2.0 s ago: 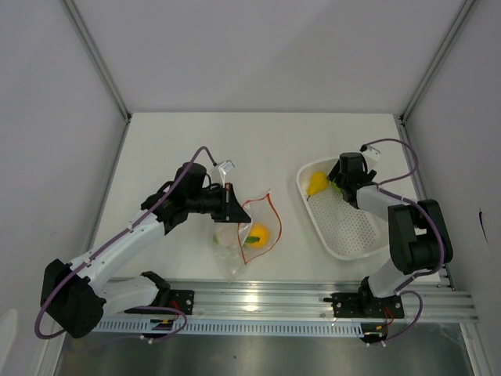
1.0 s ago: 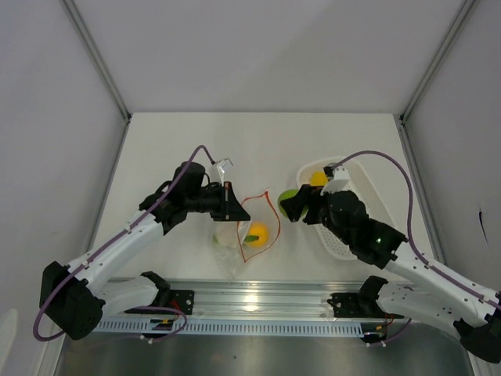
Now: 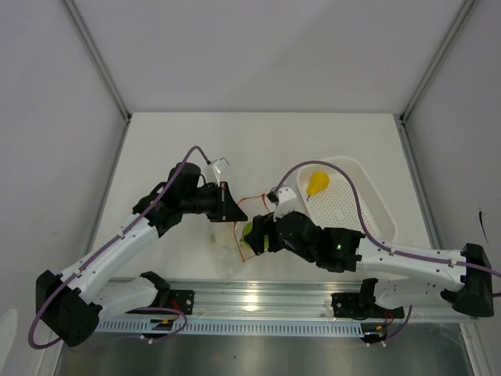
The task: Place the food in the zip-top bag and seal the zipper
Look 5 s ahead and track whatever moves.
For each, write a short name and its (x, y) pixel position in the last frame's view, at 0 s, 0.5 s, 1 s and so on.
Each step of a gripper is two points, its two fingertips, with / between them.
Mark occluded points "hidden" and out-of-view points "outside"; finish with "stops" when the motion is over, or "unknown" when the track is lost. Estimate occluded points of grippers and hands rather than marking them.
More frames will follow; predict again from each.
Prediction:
clear zip-top bag with orange zipper: (244, 235) (247, 237) (247, 237) (247, 237) (249, 237) (254, 232) (251, 231) (250, 233) (256, 241) (249, 219) (248, 214)
green apple: (255, 235) (264, 239) (262, 242) (263, 242) (261, 243) (250, 243) (254, 245) (252, 245) (257, 252) (251, 232) (245, 225)
orange fruit with leaf: (255, 237) (255, 236) (255, 236) (255, 236) (258, 234) (263, 228) (258, 228) (261, 228) (266, 232) (251, 207) (246, 197)
white cauliflower with green leaves: (224, 235) (227, 237) (227, 237) (227, 237) (229, 237) hidden hidden hidden (252, 233) (249, 221) (247, 216)
robot's left gripper: (247, 218)/(247, 218) (247, 218)/(247, 218) (248, 219)/(248, 219) (248, 218)/(248, 218) (248, 219)/(248, 219) (241, 222)/(241, 222) (237, 210)/(237, 210) (238, 220)/(238, 220) (237, 233)/(237, 233) (236, 217)/(236, 217) (232, 200)/(232, 200)
robot's right gripper: (247, 236)/(268, 227) (248, 224)/(276, 215) (276, 224)/(295, 221) (278, 230)/(290, 229) (275, 233)/(275, 233) (266, 224)/(266, 224) (266, 219)/(266, 219) (268, 229)/(268, 229) (272, 229)/(272, 229) (270, 211)/(270, 211) (267, 197)/(267, 197)

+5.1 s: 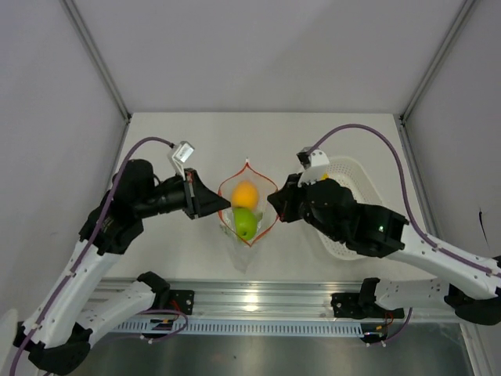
clear zip-top bag with orange zipper: (247, 213) (256, 227) stops
green apple: (244, 224) (258, 247) (260, 257) stops
yellow pear: (318, 183) hidden hidden (318, 183) (317, 184) (316, 184) (315, 183) (310, 186) (289, 210) (261, 211) (255, 231)
orange fruit with leaf: (245, 196) (253, 220) (251, 231) (249, 234) (250, 238) stops
white cauliflower with green leaves: (247, 215) (259, 221) stops
robot's left gripper: (232, 202)/(232, 202) (239, 224)/(239, 224) (239, 222)/(239, 222) (239, 222)/(239, 222) (239, 223)/(239, 223) (240, 223)/(240, 223) (240, 223)/(240, 223) (237, 224)/(237, 224) (239, 221)/(239, 221) stops
robot's right gripper: (268, 196)/(268, 196) (260, 216)/(274, 213) (301, 162)/(328, 166) (312, 179)/(336, 189) (309, 180)/(330, 189) (313, 180)/(326, 186) (320, 180)/(332, 185) (304, 189)/(317, 191) (286, 213)/(298, 210) (256, 212)/(269, 206) (245, 216)/(271, 209)

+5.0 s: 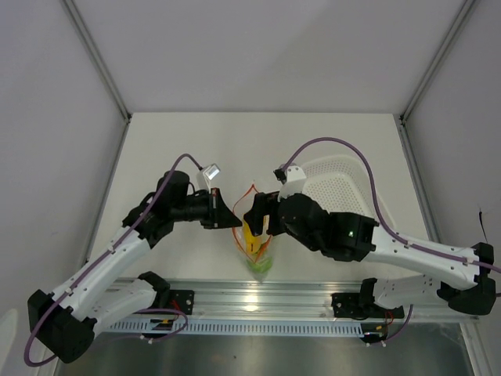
clear zip-top bag with orange zipper: (256, 230) (256, 231) (256, 231) (256, 231) (255, 232) (253, 233) (251, 233) (251, 234) (248, 236) (239, 262) (228, 284)
green apple: (260, 260) (260, 262) (260, 262) (260, 262) (261, 261) (260, 261) (259, 261) (258, 262) (252, 265) (233, 295) (223, 316)
yellow pear: (254, 233) (264, 219) (265, 219) (265, 220) (260, 219) (255, 219) (251, 218) (252, 218) (254, 220) (253, 248) (249, 268)
orange fruit with leaf: (251, 240) (251, 240) (250, 241) (250, 241) (248, 242) (246, 243) (245, 245) (246, 245) (248, 245) (242, 271) (233, 292)
white cauliflower with green leaves: (259, 225) (258, 225) (258, 225) (258, 225) (258, 228) (259, 233) (257, 236) (257, 237) (257, 238) (249, 271) (245, 288)
robot's left gripper: (241, 223)/(241, 223) (242, 223)/(242, 223) (242, 225)/(242, 225) (243, 224)/(243, 224) (242, 225)/(244, 225) (240, 224)/(251, 227) (242, 229)/(256, 235) (250, 231)/(253, 232) (246, 232)/(246, 232) (241, 249)/(241, 249) (230, 272)/(230, 272)
robot's right gripper: (245, 215)/(270, 209) (258, 228)/(287, 220) (275, 217)/(299, 214) (262, 211)/(275, 209) (259, 208)/(259, 208) (247, 211)/(247, 211) (245, 211)/(245, 211) (247, 214)/(247, 214) (255, 203)/(280, 209) (275, 221)/(294, 207) (270, 249)/(274, 224)

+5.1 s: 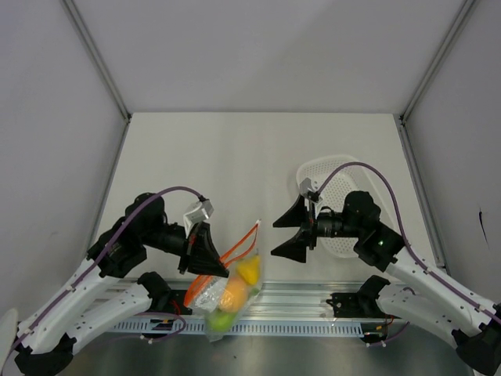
clear zip-top bag with orange zipper: (227, 286) (226, 291) (225, 292) (224, 292) (226, 287) (242, 260) (244, 249) (244, 250) (244, 251) (243, 254) (242, 256)
green apple: (222, 318) (221, 325) (219, 327) (217, 327) (220, 319) (241, 283) (243, 273) (238, 273) (236, 275) (233, 276) (232, 277)
yellow pear: (248, 270) (251, 277) (249, 277) (247, 276) (247, 271) (261, 250) (266, 243) (265, 248) (266, 249) (265, 251) (266, 254)
orange fruit with leaf: (233, 295) (232, 301) (230, 301) (228, 302) (230, 297) (244, 268) (244, 251) (242, 253) (242, 256) (242, 259) (243, 261)
white cauliflower with green leaves: (245, 289) (248, 295) (247, 296) (245, 296) (248, 291) (264, 266) (268, 260) (268, 265) (267, 265) (265, 267) (264, 269)
robot's left gripper: (230, 273)/(230, 273) (227, 279)/(227, 279) (226, 279)/(226, 279) (226, 280)/(226, 280) (225, 281)/(225, 281) (241, 240)/(242, 241) (242, 220)/(256, 234) (255, 220)/(268, 237) (261, 232)/(261, 232) (261, 239)/(261, 239) (261, 242)/(262, 243)
robot's right gripper: (271, 251)/(273, 225) (269, 257)/(264, 230) (260, 260)/(250, 235) (251, 257)/(240, 235) (244, 256)/(243, 255) (252, 233)/(253, 232) (259, 227)/(260, 227) (262, 233)/(262, 233) (267, 237)/(272, 232) (270, 242)/(273, 237) (273, 233)/(273, 233)

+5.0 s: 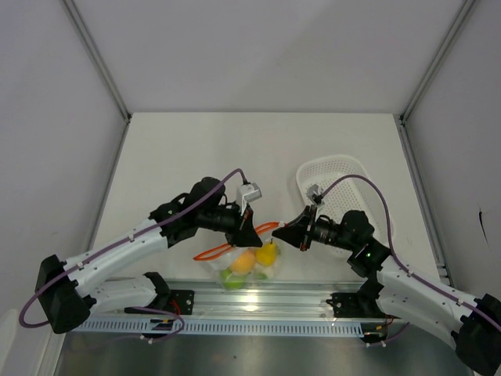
clear zip-top bag with orange zipper: (242, 256) (240, 258) (238, 260) (238, 260) (240, 259) (244, 257) (252, 254) (258, 251) (258, 248) (248, 207) (243, 194)
green apple: (233, 277) (231, 278) (230, 277) (230, 277) (231, 277) (235, 277) (242, 277) (244, 276) (243, 273) (249, 238) (246, 225)
yellow pear: (266, 254) (265, 257) (264, 258) (264, 258) (266, 257) (271, 253) (276, 249) (279, 246) (279, 244) (262, 195) (253, 177)
orange fruit with leaf: (243, 261) (241, 263) (240, 264) (240, 264) (241, 263) (245, 260) (251, 257) (254, 255) (252, 253) (244, 216) (236, 202)
white cauliflower with green leaves: (265, 269) (262, 271) (259, 272) (259, 272) (261, 271) (265, 268) (270, 266) (272, 264) (271, 263) (267, 214) (261, 200)
robot's left gripper: (262, 243)/(262, 243) (263, 225)/(270, 239) (274, 222)/(279, 231) (280, 227)/(282, 232) (281, 232)/(281, 232) (279, 230)/(279, 230) (260, 236)/(260, 236) (231, 250)/(231, 250) (214, 250)/(215, 251) (187, 236)/(205, 242) (192, 243)/(207, 251)
robot's right gripper: (272, 232)/(272, 232) (271, 237)/(271, 237) (270, 240)/(270, 240) (269, 241)/(269, 241) (269, 241)/(269, 241) (276, 234)/(276, 234) (283, 227)/(283, 227) (291, 220)/(291, 220) (291, 218)/(291, 218) (258, 170)/(258, 170) (243, 149)/(249, 151)

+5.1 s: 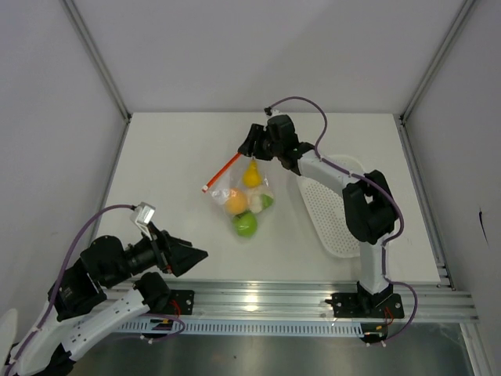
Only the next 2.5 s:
clear zip-top bag with orange zipper: (243, 193) (253, 196) (239, 196) (212, 200) (205, 207) (205, 208)
green apple: (245, 224) (250, 229) (242, 228) (228, 225) (227, 222) (228, 220)
yellow pear: (252, 175) (259, 181) (245, 180) (213, 185) (194, 197) (193, 199)
orange fruit with leaf: (236, 201) (247, 207) (234, 207) (210, 210) (205, 217) (205, 219)
white cauliflower with green leaves: (260, 199) (265, 205) (254, 204) (228, 200) (216, 196) (217, 195)
robot's left gripper: (192, 244)/(207, 251) (197, 245)/(212, 251) (207, 244)/(221, 250) (196, 248)/(208, 255) (201, 250)/(214, 255) (219, 251)/(231, 256)
robot's right gripper: (238, 151)/(251, 153) (255, 155)/(281, 156) (269, 193)/(295, 191) (208, 202)/(233, 194) (244, 203)/(271, 197) (275, 232)/(302, 229)

